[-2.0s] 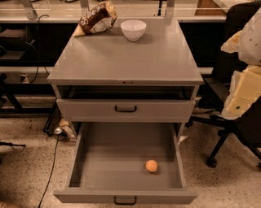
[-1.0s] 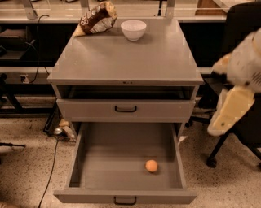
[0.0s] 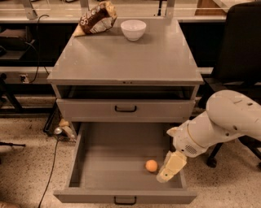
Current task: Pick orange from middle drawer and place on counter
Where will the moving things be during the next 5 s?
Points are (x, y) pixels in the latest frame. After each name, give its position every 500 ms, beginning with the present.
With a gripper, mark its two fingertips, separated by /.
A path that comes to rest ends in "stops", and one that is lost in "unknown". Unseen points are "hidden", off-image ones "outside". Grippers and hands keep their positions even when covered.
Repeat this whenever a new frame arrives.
robot gripper with yellow fingers: (160, 180)/(168, 132) (160, 180)/(168, 133) (160, 182)/(172, 137) (159, 179)/(172, 140) (156, 178)/(168, 142) (151, 179)/(163, 145) (147, 178)/(158, 145) (147, 180)/(157, 148) (146, 182)/(156, 150) (146, 180)/(154, 156) (146, 179)/(151, 162)

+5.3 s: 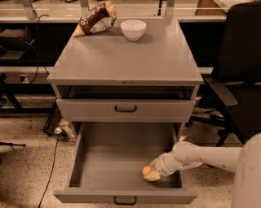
orange: (148, 171) (155, 166) (162, 160) (167, 155) (172, 149) (183, 134) (189, 117) (192, 103) (195, 89) (195, 73) (188, 52)
robot gripper with yellow fingers: (146, 178)/(149, 166) (153, 174)/(156, 160) (160, 169)/(163, 154) (165, 164)/(168, 148) (169, 158)/(172, 142) (178, 143)/(182, 127) (184, 125)/(189, 109) (186, 112)/(191, 95) (188, 98)/(194, 81) (188, 82)/(194, 65) (182, 61)/(188, 46)

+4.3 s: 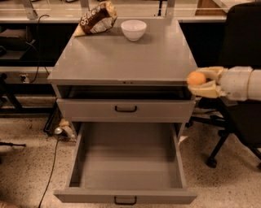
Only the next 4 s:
orange: (197, 80) (190, 59) (179, 49) (167, 47) (157, 49) (153, 50) (151, 51) (150, 50) (151, 48)
robot gripper with yellow fingers: (190, 89)/(196, 71) (184, 68)/(190, 52) (174, 58)/(180, 44) (162, 55)/(168, 42) (152, 56)/(157, 44) (149, 57)/(154, 46) (147, 58)/(153, 47) (146, 60)/(154, 45) (147, 64)/(160, 39)

